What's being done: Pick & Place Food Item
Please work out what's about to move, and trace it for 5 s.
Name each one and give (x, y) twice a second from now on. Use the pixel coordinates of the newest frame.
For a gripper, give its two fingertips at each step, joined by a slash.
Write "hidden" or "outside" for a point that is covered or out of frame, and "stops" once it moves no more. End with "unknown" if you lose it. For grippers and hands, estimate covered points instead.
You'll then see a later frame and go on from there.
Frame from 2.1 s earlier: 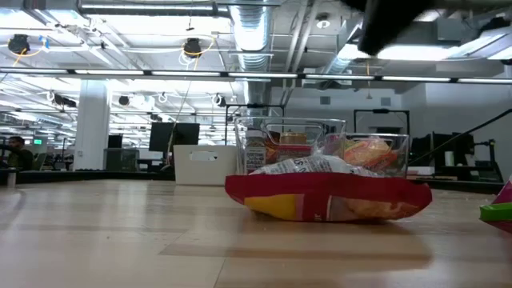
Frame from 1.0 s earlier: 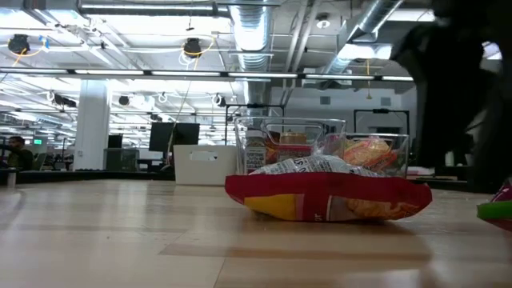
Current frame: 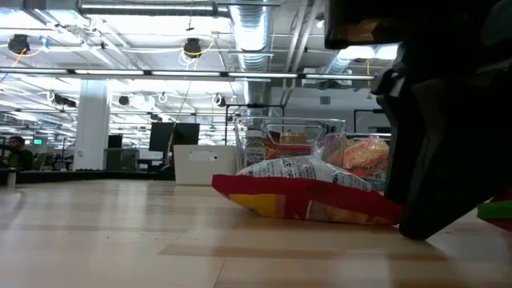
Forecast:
red ramen packet: (310, 192) (288, 189) (416, 79) (387, 30) (349, 66) (357, 95) (357, 102) (359, 114) (361, 127) (363, 138) (362, 138)
robot's right gripper: (401, 237)/(386, 216) (355, 216)/(354, 215) (382, 26)/(382, 26) outside (358, 29)/(358, 29) (359, 63)/(359, 63) (362, 70)/(362, 70) (368, 89)/(368, 89) (372, 108)/(372, 109) (362, 111)/(366, 112) (348, 93)/(351, 96)

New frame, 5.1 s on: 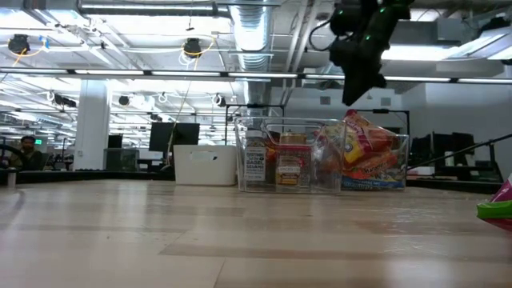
robot's right gripper: (345, 101)/(348, 103) (351, 130)/(352, 130) (352, 133)/(352, 133) (356, 99)/(356, 99) outside outside outside outside outside outside outside

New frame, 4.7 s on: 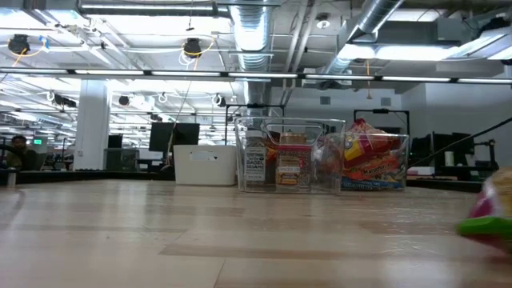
green lime chili ramen packet: (500, 212) (494, 213) (482, 156) (424, 54) (368, 46) (354, 63) (350, 87) (346, 110) (344, 123) (342, 132) (342, 136)
robot's right gripper: outside outside outside outside outside (353, 15)/(353, 15) (349, 54)/(349, 54) (341, 78)/(341, 78) (339, 95)/(339, 95) (345, 116)/(345, 116) (347, 126)/(347, 126)

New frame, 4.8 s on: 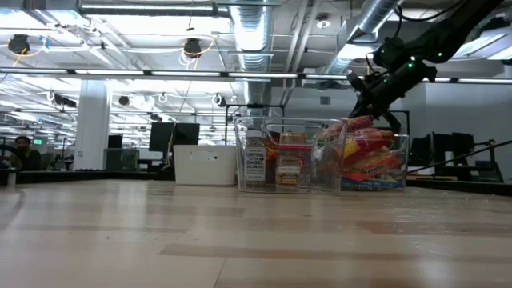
robot's left gripper: outside outside outside outside outside outside (263, 12)/(263, 4) outside (151, 21)/(151, 20) (131, 34)/(130, 34) (119, 46)/(118, 45)
robot's right gripper: (345, 122)/(345, 122) (349, 127)/(351, 129) (345, 116)/(352, 124) (337, 125)/(337, 125) (331, 98)/(331, 98) (349, 21)/(349, 21) outside outside outside outside outside

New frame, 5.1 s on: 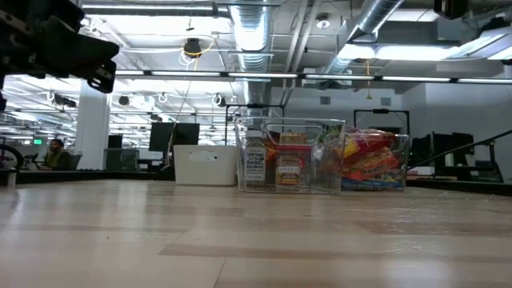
robot's left gripper: (117, 50)/(117, 49) (122, 58)/(122, 58) (127, 84)/(126, 83) (126, 99)/(126, 98) stops
robot's right gripper: outside outside outside outside (355, 2)/(355, 2) (389, 39)/(389, 39) (407, 40)/(407, 40) (422, 54)/(422, 54) (408, 67)/(408, 67) stops

